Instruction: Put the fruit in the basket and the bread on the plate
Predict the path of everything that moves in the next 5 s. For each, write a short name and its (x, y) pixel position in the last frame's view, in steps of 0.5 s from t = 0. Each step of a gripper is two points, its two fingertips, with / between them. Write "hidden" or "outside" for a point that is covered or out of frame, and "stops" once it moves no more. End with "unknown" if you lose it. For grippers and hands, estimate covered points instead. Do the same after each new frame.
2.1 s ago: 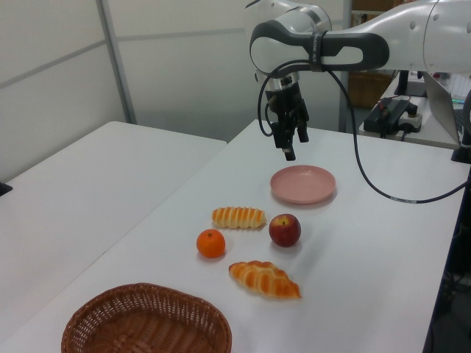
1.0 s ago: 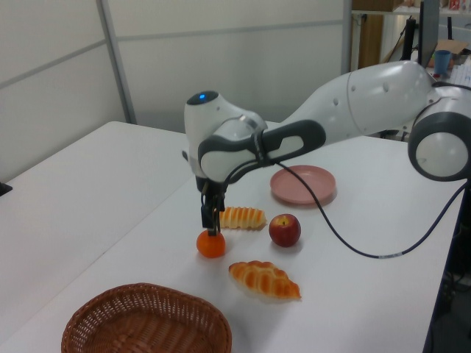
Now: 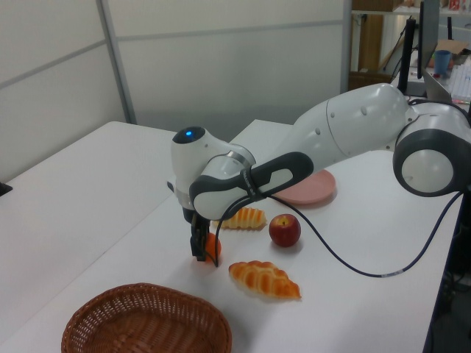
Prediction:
orange: (208, 247) (164, 269) (159, 328) (168, 327) stops
ridged bread roll: (238, 218) (238, 218) (238, 218) (238, 218) (238, 218) (238, 218) (239, 217) (241, 207) (263, 188) (298, 178) (308, 181)
gripper: (205, 237)/(201, 258) (150, 261)/(144, 289) (156, 316)/(152, 348) (165, 284)/(157, 320) (197, 204)/(180, 229) (241, 203)/(227, 225) (251, 201)/(241, 224) (248, 208)/(243, 218) (264, 175)/(261, 179) (313, 174)/(311, 179) (313, 168)/(305, 184)

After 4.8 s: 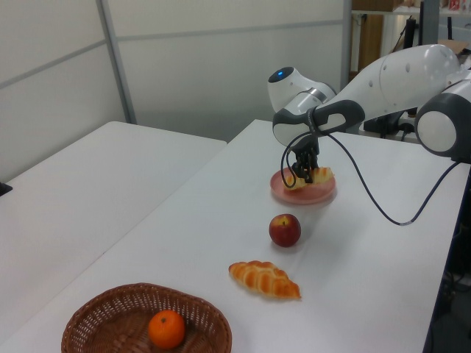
orange: (166, 329) (166, 329) (166, 329) (166, 329) (166, 329) (166, 329) (166, 329) (166, 329) hidden (166, 313) (166, 315)
red apple: (285, 230) (285, 230) (285, 230) (285, 230) (288, 230) (284, 229) (242, 248) (183, 297) (168, 338) (175, 341) (161, 342)
gripper: (316, 170)/(310, 181) (310, 167)/(300, 186) (294, 193)/(290, 213) (287, 214)/(287, 236) (287, 218)/(288, 241) (289, 219)/(290, 240) (243, 224)/(242, 248) (172, 280)/(163, 316) (169, 315)/outside (174, 313)/outside (215, 245)/(201, 279)

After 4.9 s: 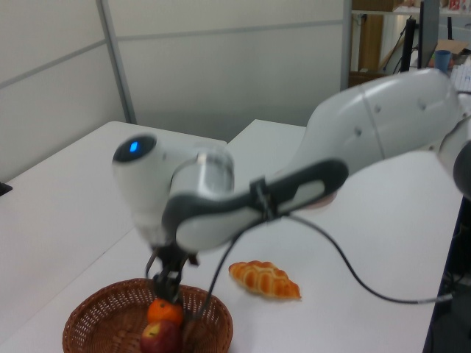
ridged bread roll: hidden (307, 186) (307, 186) (307, 186) (307, 186) (307, 186) (310, 187) (317, 188) stops
croissant: (264, 279) (264, 279) (264, 279) (261, 270) (265, 236) (282, 177) (297, 164) (304, 169) stops
pink plate: (302, 185) (302, 185) (302, 185) (302, 185) (302, 185) (302, 185) (305, 185) (312, 186) stops
gripper: (196, 261)/(179, 297) (254, 239)/(250, 269) (262, 260)/(261, 290) (263, 268)/(263, 287) (263, 230)/(261, 237) (286, 169)/(282, 174) (301, 157)/(296, 161) (311, 171)/(307, 178) (305, 154)/(290, 169) (295, 123)/(275, 137) (279, 129)/(259, 142)

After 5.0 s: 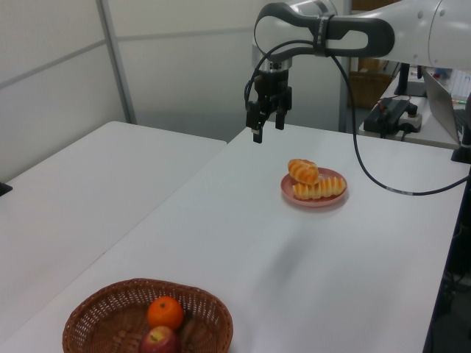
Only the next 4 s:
gripper: (279, 129)/(259, 142) (281, 138)/(260, 150) (283, 143)/(263, 157) (289, 131)/(270, 147) (288, 132)/(270, 147) (287, 133)/(268, 148) (287, 133)/(268, 149) (290, 131)/(272, 148) (290, 132)/(272, 149)

